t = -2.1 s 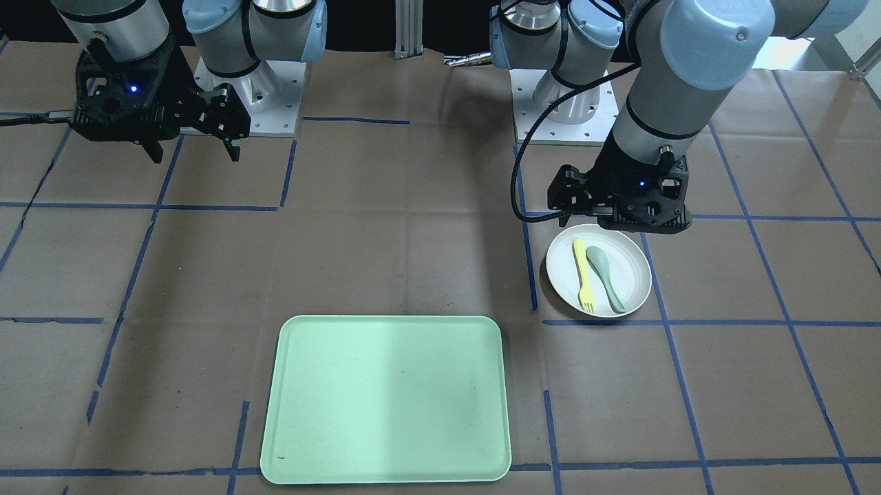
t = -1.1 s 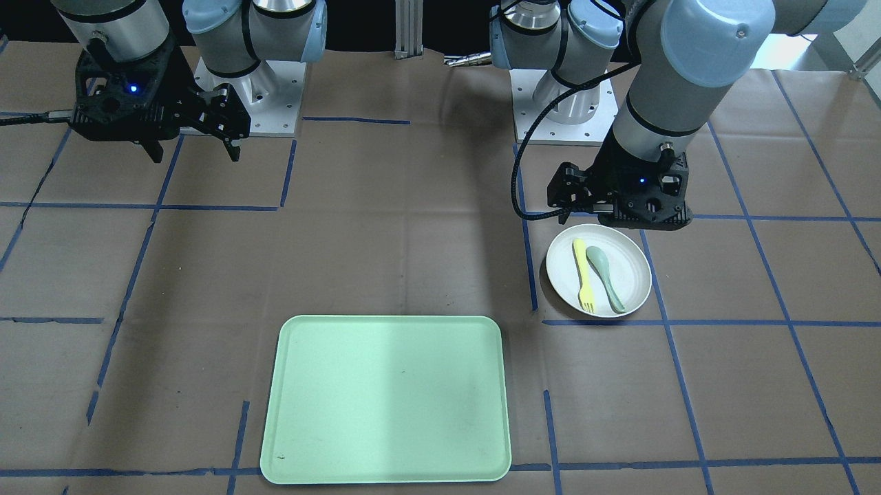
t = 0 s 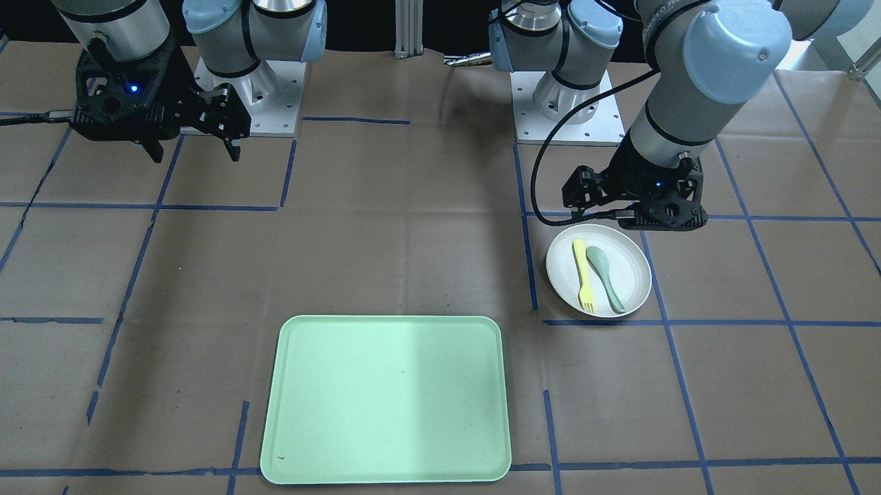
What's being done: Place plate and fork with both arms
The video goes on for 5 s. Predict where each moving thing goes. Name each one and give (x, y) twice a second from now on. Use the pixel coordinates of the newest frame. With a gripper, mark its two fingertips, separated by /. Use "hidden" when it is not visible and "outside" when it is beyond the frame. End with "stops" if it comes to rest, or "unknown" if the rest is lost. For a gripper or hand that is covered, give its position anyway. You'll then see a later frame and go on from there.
robot's left gripper: (638, 220)/(578, 218) (664, 257)/(609, 252) (706, 290)/(660, 278) (688, 296)/(651, 284) (666, 277)/(631, 267) (657, 269)/(626, 260) (646, 268)/(627, 262) (643, 267)/(630, 264) (641, 266)/(636, 265) stops

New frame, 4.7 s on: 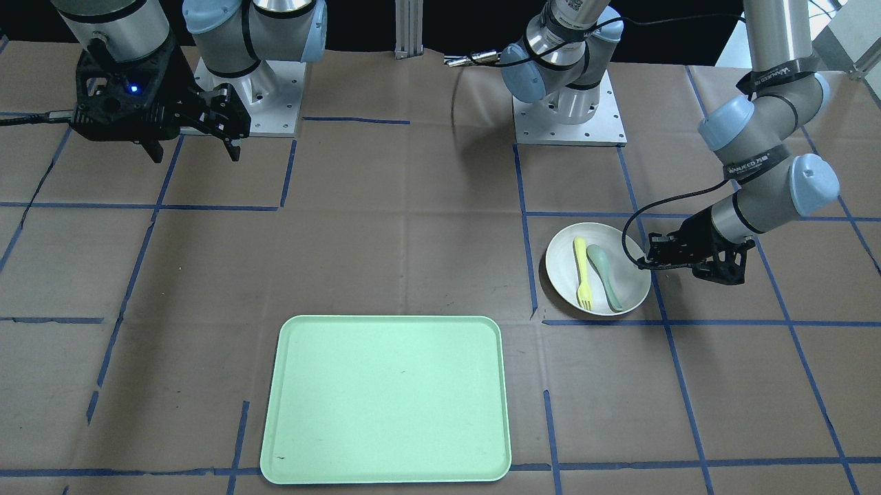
white round plate: (597, 269) (596, 267) (586, 273) (569, 287) (520, 310) (468, 334) (423, 359) (406, 394) (399, 401) stops
yellow plastic fork: (582, 274) (580, 270) (570, 277) (556, 292) (506, 315) (454, 338) (409, 363) (391, 398) (384, 404) stops
grey-green spoon: (603, 274) (602, 272) (592, 278) (576, 291) (529, 315) (479, 340) (435, 366) (417, 401) (410, 408) stops
robot's left gripper: (640, 266)/(638, 265) (640, 266)/(639, 266) (637, 270)/(635, 269) (616, 278)/(615, 278) (578, 293)/(576, 293) (521, 323)/(519, 322) (480, 357)/(479, 357) (466, 393)/(464, 393) (456, 398)/(454, 398) stops

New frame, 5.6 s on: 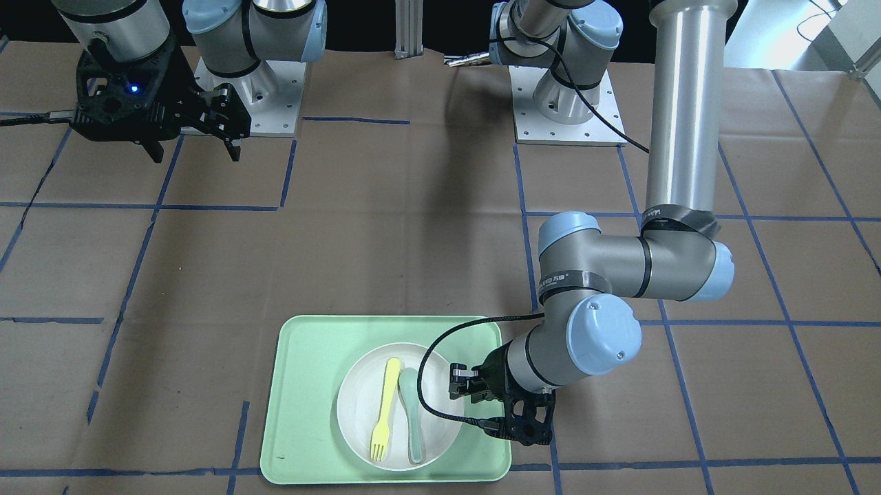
robot's left gripper: (469, 396)/(453, 393) (536, 328)/(484, 320) (592, 207)/(533, 198) (607, 126)/(544, 116) (601, 133)/(540, 123) (597, 159)/(535, 146) (597, 168)/(535, 155) (600, 167)/(537, 155) (627, 163)/(562, 156) stops
robot's right gripper: (235, 157)/(164, 159) (235, 157)/(164, 159) (236, 158)/(165, 159) (235, 158)/(164, 160) (237, 178)/(164, 176) (293, 231)/(221, 232) (382, 295)/(315, 295) (415, 344)/(354, 342) (412, 378)/(361, 375) (404, 389)/(368, 387) (401, 391)/(371, 389)

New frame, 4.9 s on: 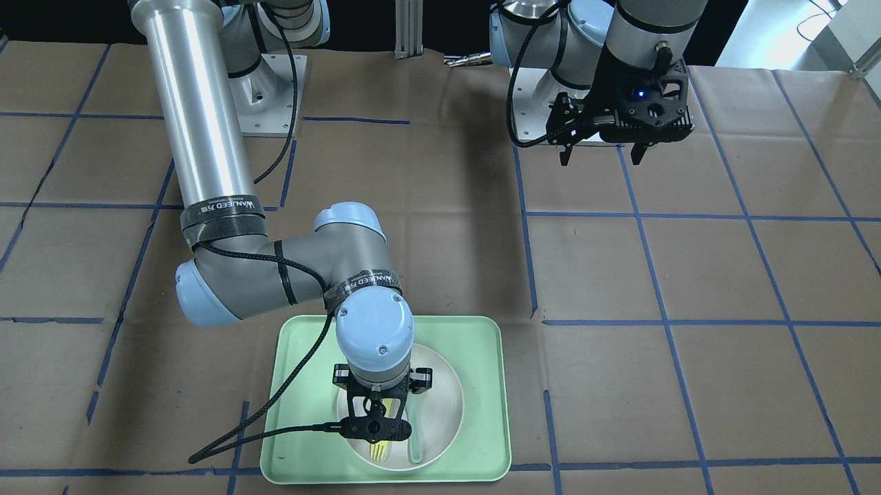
yellow plastic fork: (385, 408) (385, 408) (385, 408) (385, 408) (384, 408) (383, 408) (382, 407) (380, 406) (339, 400) (292, 394) (295, 396)
robot's right gripper: (401, 391)/(371, 389) (402, 392)/(372, 390) (402, 397)/(372, 395) (402, 398)/(372, 396) (398, 399)/(375, 398) (392, 399)/(382, 398) (395, 401)/(385, 401) (382, 388)/(371, 387) (326, 373)/(315, 372) (302, 381)/(292, 381) (308, 386)/(295, 385)

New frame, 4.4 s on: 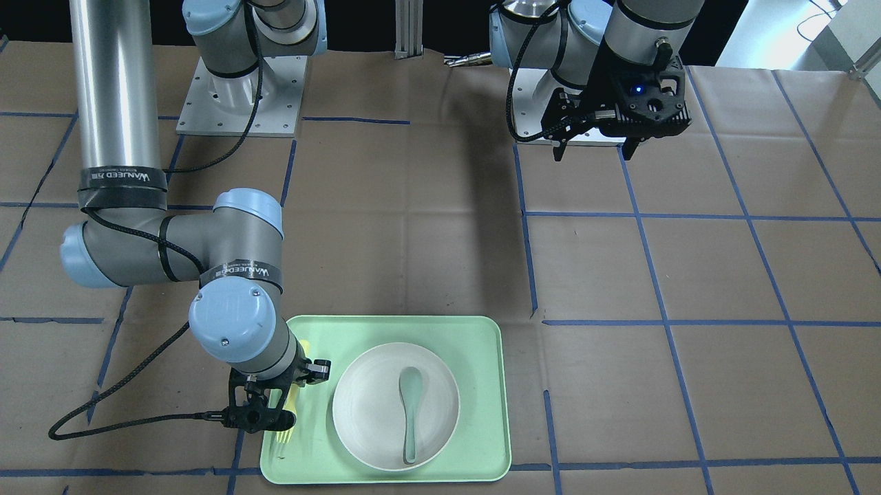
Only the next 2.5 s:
robot's right gripper: (302, 380)/(291, 379) (307, 386)/(296, 385) (320, 384)/(273, 381) (300, 338)/(240, 336) (265, 249)/(200, 246) (250, 193)/(184, 189)

